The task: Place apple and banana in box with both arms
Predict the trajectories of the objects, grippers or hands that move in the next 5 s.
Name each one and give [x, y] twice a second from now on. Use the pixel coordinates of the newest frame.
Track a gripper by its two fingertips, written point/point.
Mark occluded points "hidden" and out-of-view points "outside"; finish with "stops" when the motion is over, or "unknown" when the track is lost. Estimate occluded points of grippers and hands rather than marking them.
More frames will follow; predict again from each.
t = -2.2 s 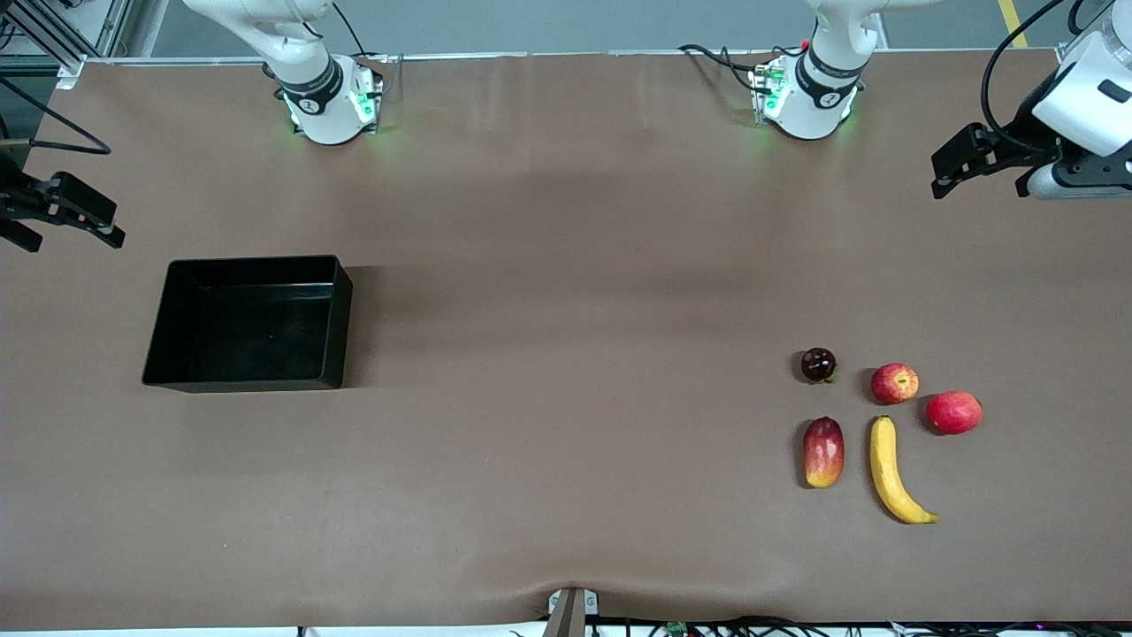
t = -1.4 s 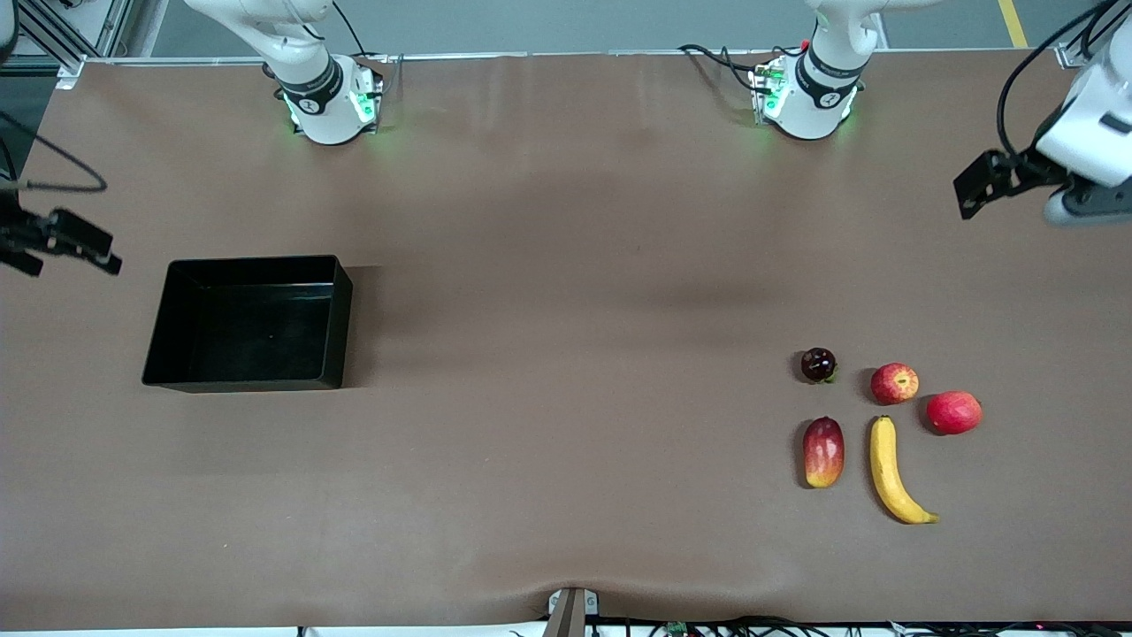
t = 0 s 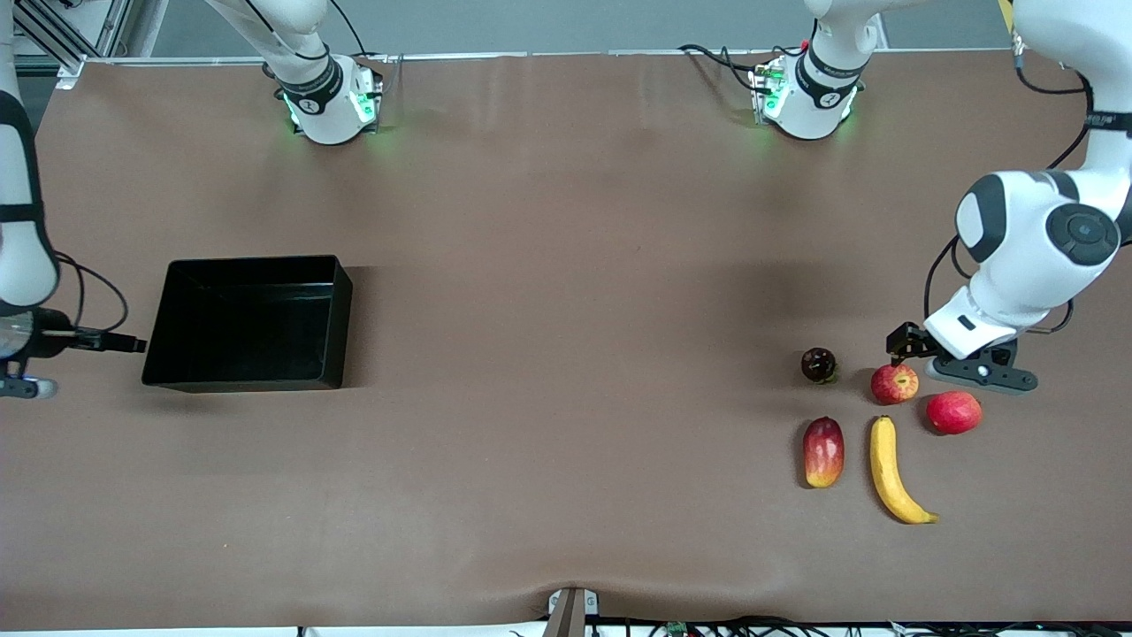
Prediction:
black box: [249, 324] [249, 324] [253, 323] [271, 303] [353, 286] [462, 284] [557, 295] [601, 313] [607, 322] stops
red-yellow apple: [895, 382] [895, 382] [894, 383] [892, 384] [891, 384] [892, 385] [899, 390] [915, 374] [875, 350] [793, 329] [711, 313]
robot's left gripper: [895, 364]/[952, 375] [891, 363]/[944, 380] [882, 370]/[933, 383] [877, 376]/[926, 388] [875, 378]/[921, 388] [875, 382]/[911, 390] [884, 389]/[919, 397] [907, 372]/[946, 382] [866, 344]/[906, 351] [774, 324]/[813, 328] [683, 301]/[721, 305]
robot's right gripper: [97, 340]/[141, 346] [133, 337]/[160, 337] [155, 334]/[157, 334] [165, 323]/[167, 322] [247, 320]/[250, 319] [362, 311]/[365, 310] [460, 306]/[463, 306] [512, 314]/[515, 314] [507, 325]/[527, 326] [463, 310]/[515, 307] [349, 318]/[407, 322]

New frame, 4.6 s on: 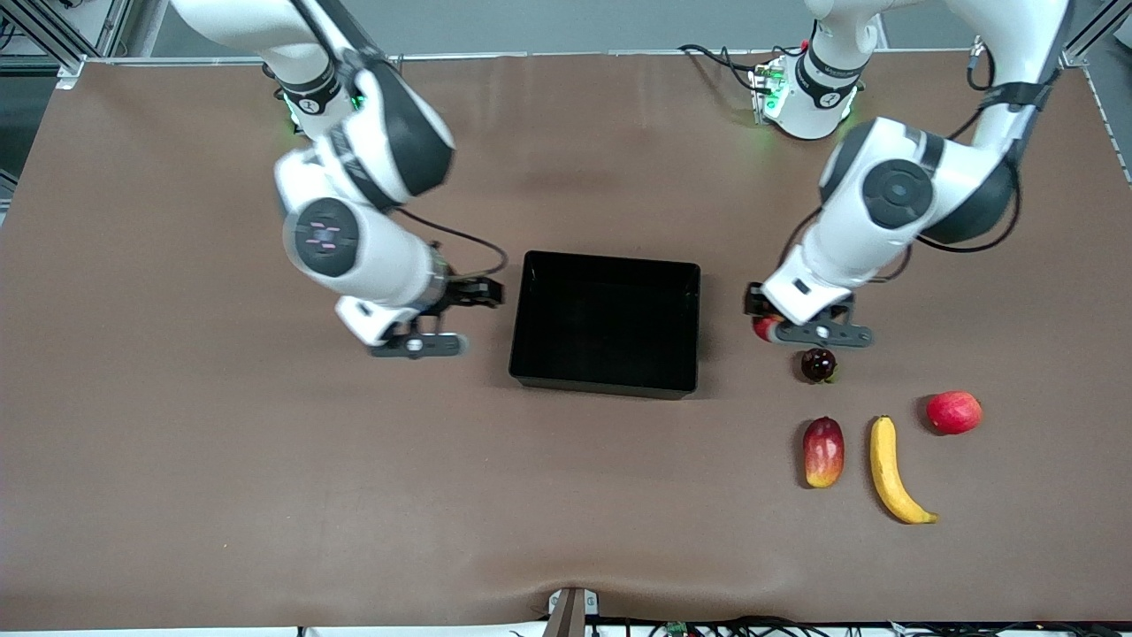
red-yellow apple: [773, 324] [694, 310] [667, 314] hidden hidden hidden hidden hidden hidden hidden [644, 304]
robot's left gripper: [756, 319]/[795, 323] [670, 301]/[707, 304] [649, 311]/[685, 314] [636, 305]/[669, 308] [635, 311]/[668, 312] [631, 310]/[664, 311] [626, 305]/[658, 306] [619, 311]/[666, 312] [643, 324]/[696, 321] [779, 379]/[838, 374] [874, 427]/[931, 428]
robot's right gripper: [436, 304]/[491, 302] [325, 321]/[385, 327] [162, 311]/[229, 325] [74, 288]/[141, 299] [112, 253]/[178, 258] [73, 265]/[140, 274] [74, 262]/[142, 271] [77, 261]/[144, 269] [63, 256]/[133, 261] stops

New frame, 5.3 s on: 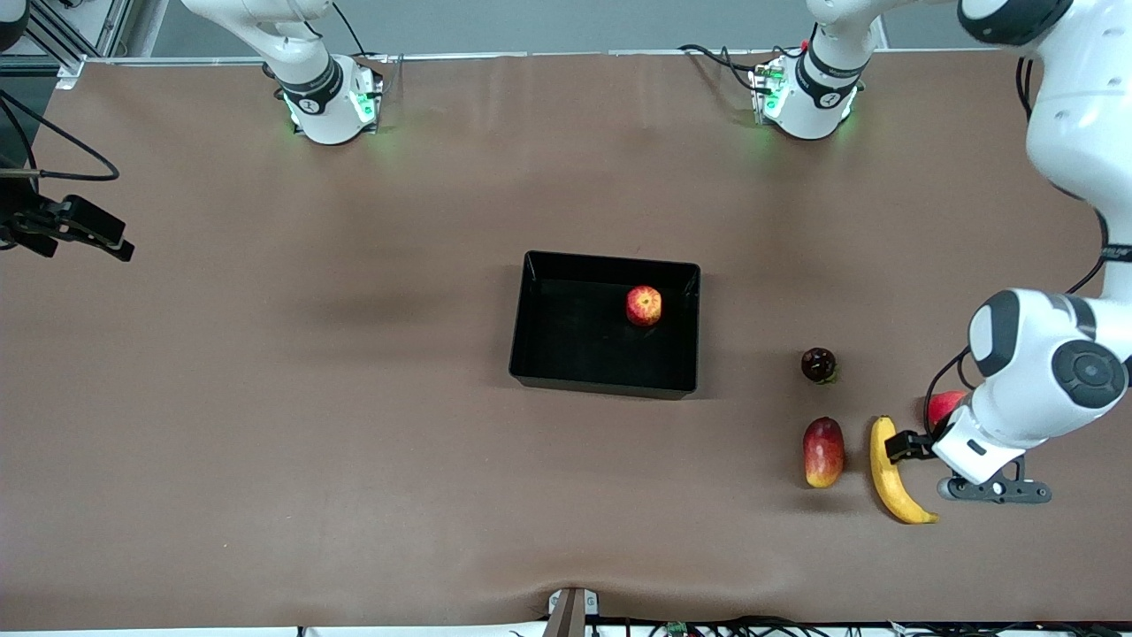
yellow banana: [893, 472] [893, 472] [893, 472] [865, 448] [825, 422] [727, 383] [629, 344] [580, 323] [571, 320] [577, 326] [581, 327]
robot's left gripper: [893, 459]/[950, 462] [868, 478]/[921, 482] [873, 478]/[904, 479] [886, 479]/[907, 480] [798, 415]/[819, 417] [657, 353]/[678, 355] [584, 327]/[604, 329] [558, 319]/[577, 321] [550, 314]/[568, 316] [559, 322]/[576, 324] [563, 326]/[582, 327]

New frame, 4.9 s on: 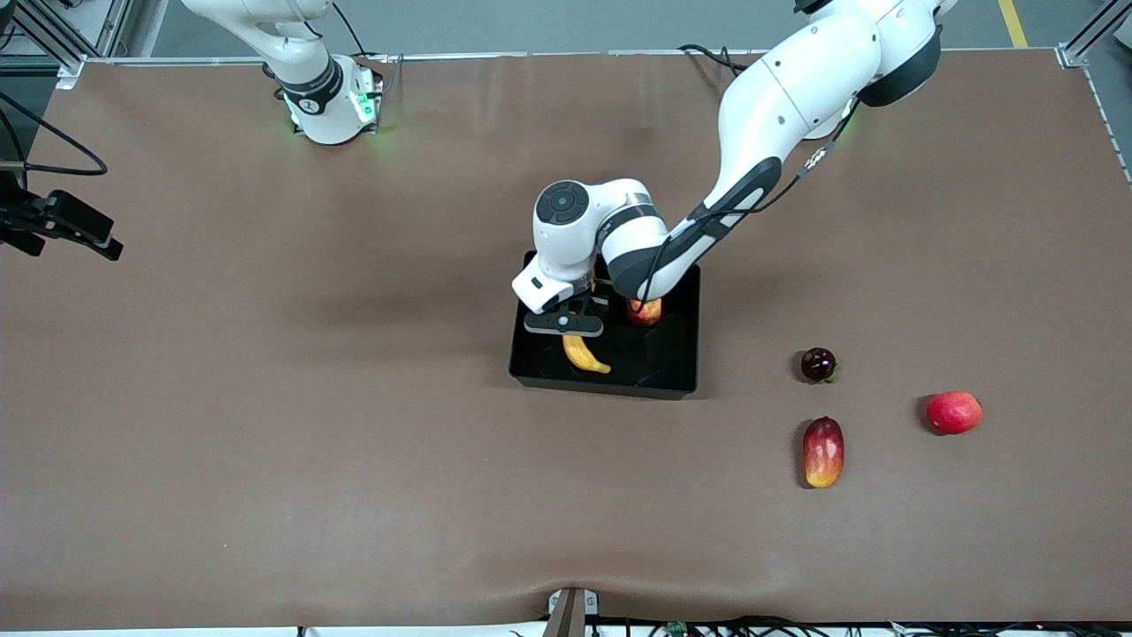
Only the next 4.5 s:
robot's left gripper: [561, 323]/[578, 325] [556, 332]/[594, 333] [602, 345]/[657, 341] [714, 357]/[776, 350] [742, 358]/[807, 347] [777, 357]/[845, 350] [884, 312]/[960, 309] [918, 250]/[995, 246] [924, 196]/[1002, 196] [932, 192]/[1009, 192]

